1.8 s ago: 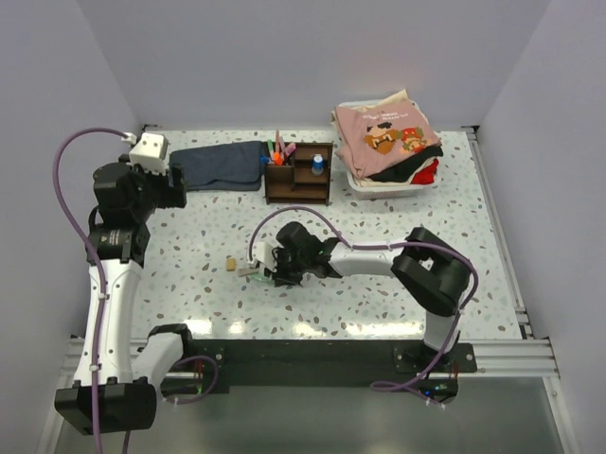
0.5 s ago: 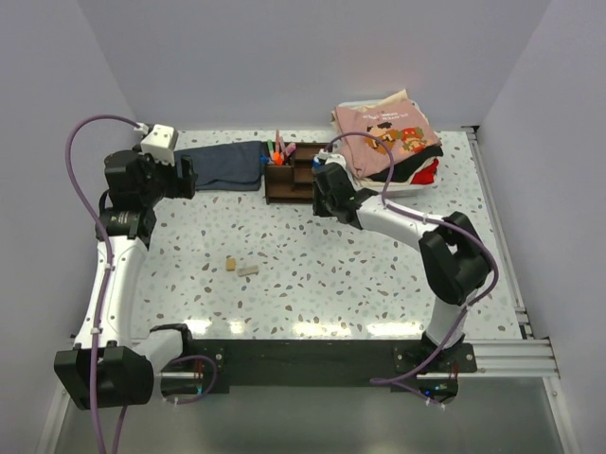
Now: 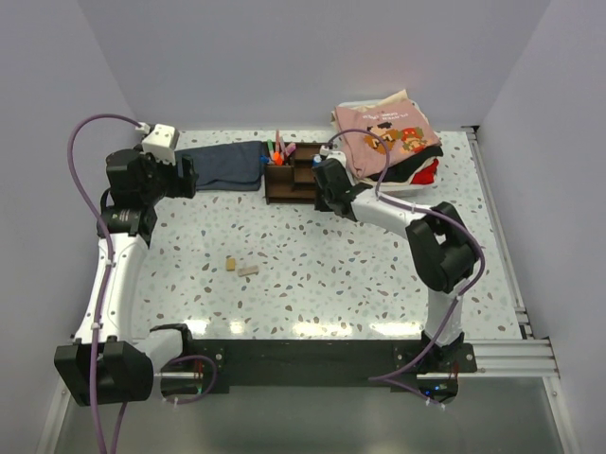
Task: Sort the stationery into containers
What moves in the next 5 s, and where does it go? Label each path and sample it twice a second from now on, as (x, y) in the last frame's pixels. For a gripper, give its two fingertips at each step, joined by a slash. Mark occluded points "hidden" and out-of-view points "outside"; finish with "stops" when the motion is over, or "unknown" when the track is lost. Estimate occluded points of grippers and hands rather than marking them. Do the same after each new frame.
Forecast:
robot's right gripper: (319, 202)/(325, 202) (317, 192)/(323, 192) (311, 191)/(326, 190) (314, 201)/(333, 200) (270, 275)/(272, 258) (261, 280)/(259, 263) (254, 278)/(252, 263) (255, 277)/(254, 268) (256, 271)/(256, 270) (285, 227)/(286, 226) (316, 204)/(317, 204)

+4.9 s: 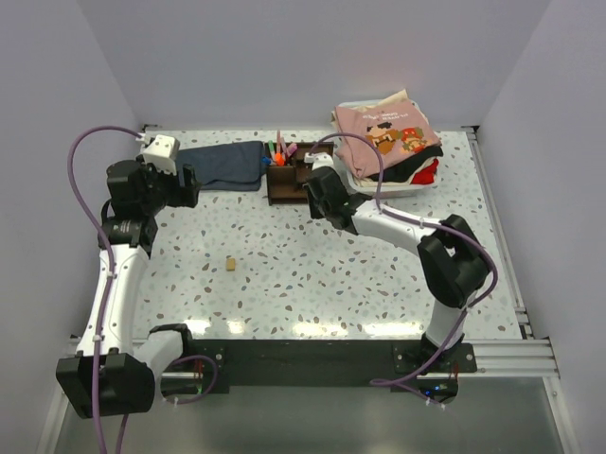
robot's left gripper: (173, 176)/(200, 182) (174, 177)/(201, 183) (174, 177)/(201, 183) (175, 178)/(201, 183) (174, 178)/(200, 183) (174, 178)/(201, 184) (175, 178)/(201, 183) (162, 174)/(191, 180) (153, 175)/(183, 179) (147, 174)/(178, 177) (147, 174)/(179, 177)
robot's right gripper: (315, 205)/(316, 204) (317, 198)/(318, 198) (314, 194)/(315, 194) (311, 192)/(312, 192) (315, 190)/(317, 190) (312, 191)/(320, 190) (309, 196)/(319, 195) (260, 245)/(269, 236) (245, 263)/(245, 263) (219, 272)/(219, 272) (224, 272)/(224, 272)

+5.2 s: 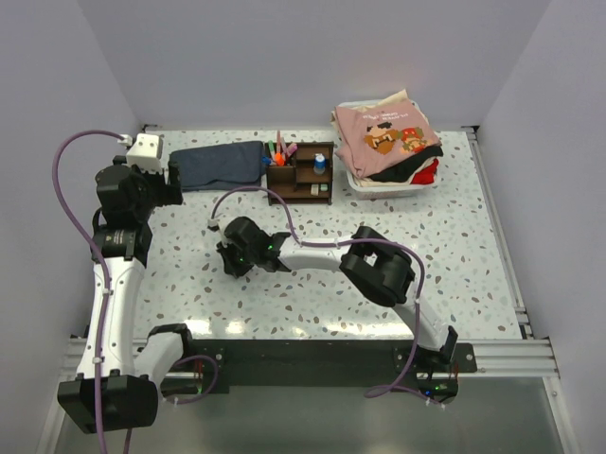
robot's left gripper: (147, 174)/(179, 177) (150, 173)/(182, 177) (153, 175)/(184, 179) (153, 175)/(184, 179) (155, 176)/(185, 180) (157, 177)/(187, 181) (158, 177)/(188, 181) (159, 177)/(189, 181) stops
robot's right gripper: (226, 270)/(226, 270) (241, 262)/(243, 260) (239, 267)/(251, 255) (237, 263)/(250, 252) (238, 260)/(241, 256) (235, 263)/(246, 252) (238, 268)/(241, 247) (245, 263)/(243, 246) (236, 262)/(233, 247) (235, 260)/(235, 256) (260, 237)/(263, 233)

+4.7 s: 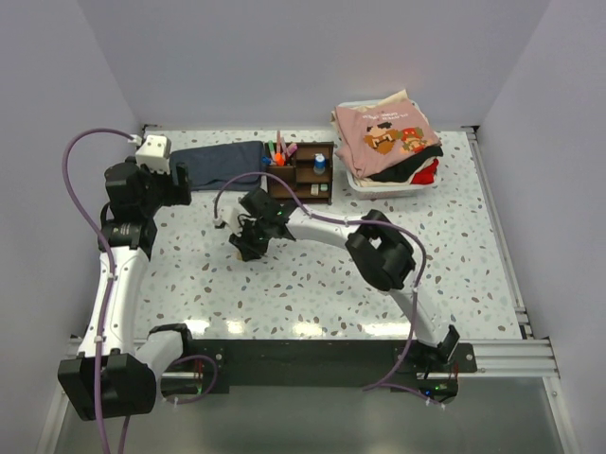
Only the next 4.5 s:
small yellow eraser: (241, 254) hidden hidden hidden hidden hidden hidden hidden (303, 189) (303, 189)
robot's left gripper: (161, 176)/(190, 180) (162, 174)/(191, 178) (163, 172)/(192, 176) (163, 173)/(192, 176) (163, 173)/(192, 177) (165, 173)/(193, 177) (167, 173)/(195, 176) (167, 171)/(195, 175) (179, 181)/(205, 187) (186, 199)/(215, 206)
robot's right gripper: (245, 258)/(246, 253) (274, 210)/(279, 207) (299, 193)/(305, 192) (302, 193)/(307, 192) (302, 190)/(307, 189) (299, 190)/(311, 188) (300, 193)/(313, 191) (302, 205)/(311, 202) (341, 211)/(348, 207) (383, 216)/(417, 208)

